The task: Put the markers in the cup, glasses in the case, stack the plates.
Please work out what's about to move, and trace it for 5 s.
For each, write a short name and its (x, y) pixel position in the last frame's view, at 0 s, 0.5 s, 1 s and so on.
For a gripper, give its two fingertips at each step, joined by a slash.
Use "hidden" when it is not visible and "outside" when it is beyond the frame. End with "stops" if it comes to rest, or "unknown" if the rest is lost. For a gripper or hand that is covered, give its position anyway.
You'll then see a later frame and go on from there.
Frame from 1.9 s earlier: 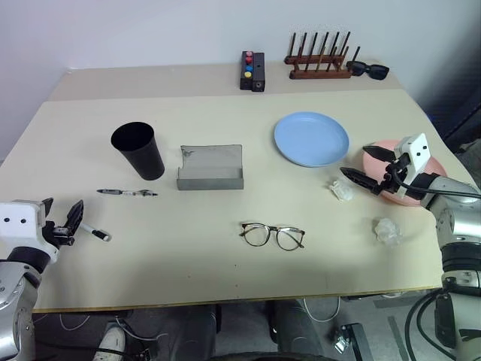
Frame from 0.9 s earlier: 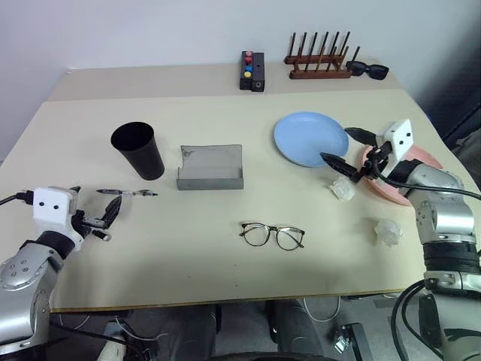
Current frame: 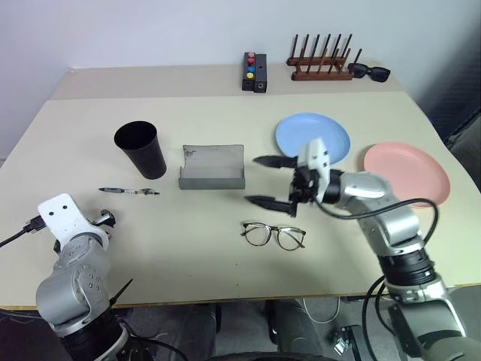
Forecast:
white marker with black cap: (93, 231) (93, 231) hidden (47, 60) (132, 72) hidden (150, 153) stops
black and clear pen: (128, 193) (128, 193) (128, 193) (128, 193) (128, 193) (128, 193) (128, 193) (128, 193) (128, 193) (119, 153) (109, 105)
left gripper: (69, 235)/(105, 214) (81, 237)/(98, 214) (83, 228)/(87, 224) (36, 54)/(50, 50) (126, 60)/(135, 59) (111, 85)/(134, 82) (98, 98)/(133, 93) (44, 159)/(75, 139) (92, 196)/(108, 176) (102, 155)/(114, 142) (96, 97)/(107, 90)
right gripper: (244, 198)/(253, 159) (221, 222)/(230, 184) (216, 220)/(226, 181) (208, 210)/(222, 172) (199, 183)/(219, 149) (199, 183)/(219, 148) (199, 182)/(219, 149) (199, 184)/(218, 150) stops

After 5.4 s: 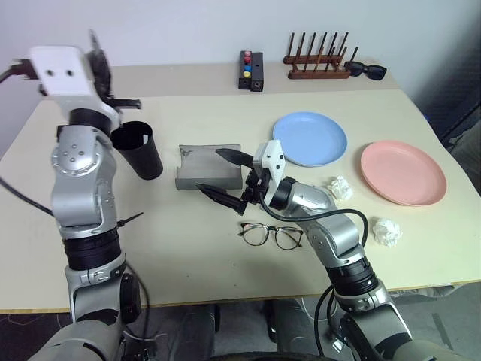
black and clear pen: (101, 65) (118, 92) (123, 111) hidden (144, 144) stops
gray glasses case: (211, 168) (211, 168) (211, 168) (211, 168) (211, 168) (211, 168) (213, 173) (219, 188) (224, 193) stops
left gripper: (92, 51)/(101, 49) (110, 76)/(118, 75) (105, 93)/(127, 91) (125, 75)/(150, 80) (167, 119)/(183, 143) (191, 169)/(199, 196) (198, 189)/(202, 201) (204, 204)/(207, 213) (221, 190)/(221, 213) (261, 196)/(252, 230) (281, 221)/(275, 239)
right gripper: (196, 184)/(215, 150) (198, 180)/(219, 148) (198, 179)/(219, 147) (203, 177)/(224, 145) (228, 186)/(245, 153) (241, 193)/(257, 160) (240, 194)/(256, 162) (245, 201)/(260, 168) (265, 212)/(278, 179) (290, 226)/(305, 193) (300, 230)/(319, 199)

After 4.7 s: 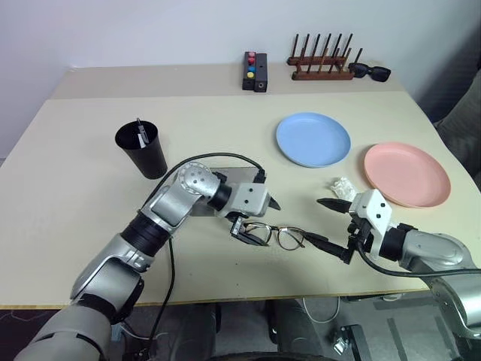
gray glasses case: (225, 193) (225, 193) (225, 193) (225, 193) (225, 193) (225, 193) (225, 193) (225, 193) (225, 193) (225, 193) (226, 206)
clear-lens eyeglasses: (273, 236) (276, 241) (277, 240) (278, 239) (267, 221) (239, 179) (223, 186) (226, 201) (225, 201) (225, 201) hidden
left gripper: (281, 209)/(268, 245) (280, 229)/(280, 235) (282, 230)/(281, 236) (283, 231)/(281, 237) (272, 215)/(271, 221) (243, 176)/(242, 180) (227, 183)/(226, 188) (228, 189)/(226, 208) (221, 143)/(220, 146) (215, 159)/(213, 162) (211, 188)/(210, 192)
right gripper: (299, 232)/(316, 200) (301, 229)/(320, 199) (299, 228)/(319, 198) (298, 227)/(317, 197) (299, 224)/(317, 194) (301, 220)/(318, 189) (268, 223)/(284, 190) (256, 223)/(271, 190) (252, 219)/(266, 185) (247, 217)/(261, 182) (247, 217)/(262, 182)

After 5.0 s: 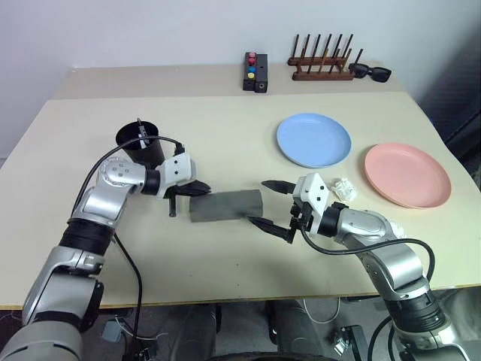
blue plate: (311, 139) (311, 139) (311, 139) (342, 127) (391, 134) (414, 168) (410, 171) stops
crumpled white paper ball: (342, 189) (342, 189) hidden hidden (342, 189) (342, 189) (343, 189) (345, 188) (390, 174) (393, 177) (391, 178)
crumpled white paper ball: (389, 232) hidden hidden hidden (389, 232) (389, 232) (389, 232) (389, 232) (389, 232) (389, 232) (395, 213)
left gripper: (211, 188)/(210, 192) (216, 177)/(216, 180) (228, 197)/(228, 202) (233, 192)/(233, 196) (241, 188)/(241, 192) (249, 190)/(249, 194) (248, 191)/(248, 196) (245, 194)/(245, 198) (250, 187)/(250, 191) (251, 176)/(251, 180) (245, 176)/(245, 180)
right gripper: (247, 217)/(262, 182) (260, 193)/(276, 161) (304, 162)/(313, 146) (336, 156)/(339, 148) (383, 165)/(386, 158) (388, 189)/(397, 176) (353, 188)/(368, 171) (346, 187)/(354, 180) (385, 178)/(393, 170) (381, 207)/(401, 192) (385, 207)/(403, 193)

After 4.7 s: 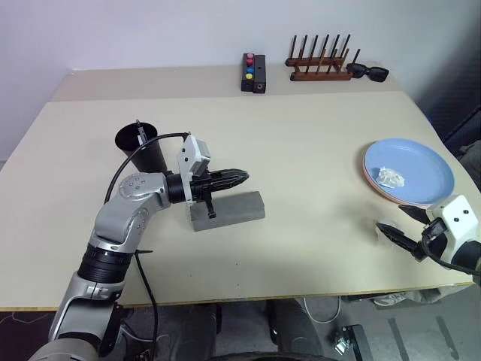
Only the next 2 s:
crumpled white paper ball: (389, 232) (400, 200) (411, 168) hidden (403, 168)
left gripper: (248, 173)/(248, 177) (243, 178)/(243, 182) (238, 183)/(238, 187) (210, 185)/(210, 189) (158, 191)/(159, 194)
right gripper: (376, 223)/(398, 206) (390, 196)/(406, 184) (405, 168)/(413, 162) (356, 163)/(377, 149) (322, 168)/(344, 148)

